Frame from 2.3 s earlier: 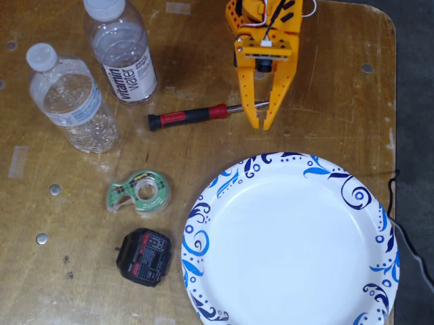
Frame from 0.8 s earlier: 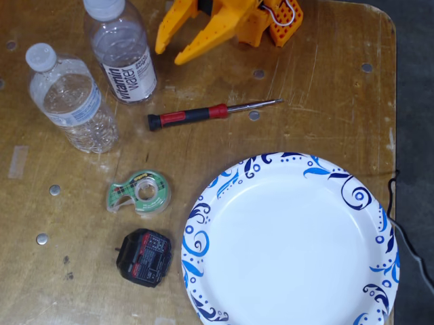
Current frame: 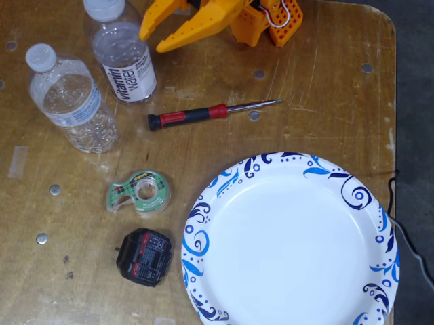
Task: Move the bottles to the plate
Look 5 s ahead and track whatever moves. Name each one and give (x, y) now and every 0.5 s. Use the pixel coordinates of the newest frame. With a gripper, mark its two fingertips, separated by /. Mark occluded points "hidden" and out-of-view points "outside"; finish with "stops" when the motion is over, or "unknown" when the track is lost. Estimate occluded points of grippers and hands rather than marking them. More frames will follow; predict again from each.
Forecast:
vitaminwater bottle: (122, 51) (122, 51) (122, 51) (122, 51) (122, 51) (122, 51) (122, 51) (122, 51) (123, 51) (130, 43) (141, 31)
gripper: (152, 39)/(143, 35) (156, 14)/(147, 10) outside outside (123, 11)/outside (113, 12)/outside (105, 6)/outside (96, 22)/(77, 0) (93, 21)/(79, 5) (83, 3)/outside outside

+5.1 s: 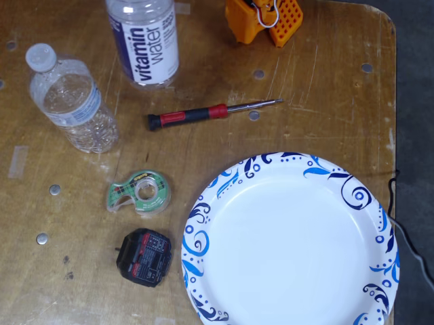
vitaminwater bottle: (143, 28) (227, 99) (311, 170) (329, 190) (330, 197) (330, 204) (330, 199) (338, 198) stops
gripper: outside (192, 15)/(162, 17) (357, 182)/(319, 191) (394, 234)/(357, 244) (371, 226)/(339, 234) (375, 218)/(341, 228) (374, 217)/(324, 232) (388, 192)/(334, 213) (278, 85)/(221, 101) (110, 29)/(77, 16) (34, 77)/(14, 57)

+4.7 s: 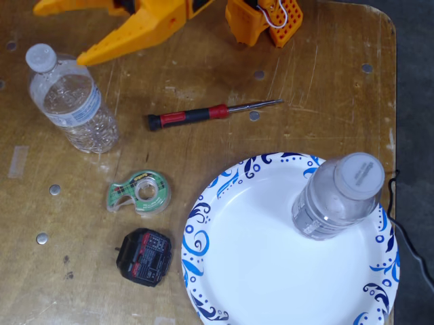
clear water bottle with blue label: (73, 101) (73, 101) (73, 101) (73, 101) (73, 100) (67, 99) (80, 120) (200, 196) (247, 222) (241, 222) (248, 219)
gripper: (70, 56)/(43, 40) (21, 67)/(3, 45) (25, 92)/(11, 70) (19, 88)/(7, 72) (10, 77)/(6, 69) (8, 73)/(5, 66) (16, 63)/(7, 59) (239, 194)/(222, 194) (253, 233)/(239, 233) (249, 237)/(236, 237) (257, 239)/(244, 238)

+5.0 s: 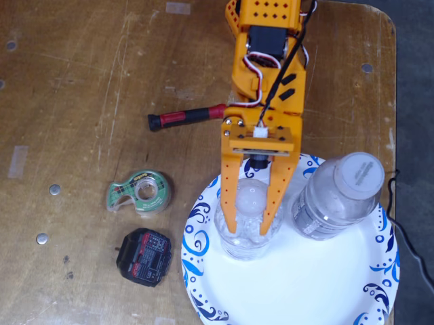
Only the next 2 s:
clear water bottle with blue label: (248, 219) (260, 219) stops
gripper: (257, 239)/(244, 238) (276, 241)/(250, 241) (294, 222)/(218, 230) (241, 139)/(172, 144) (265, 118)/(264, 118)

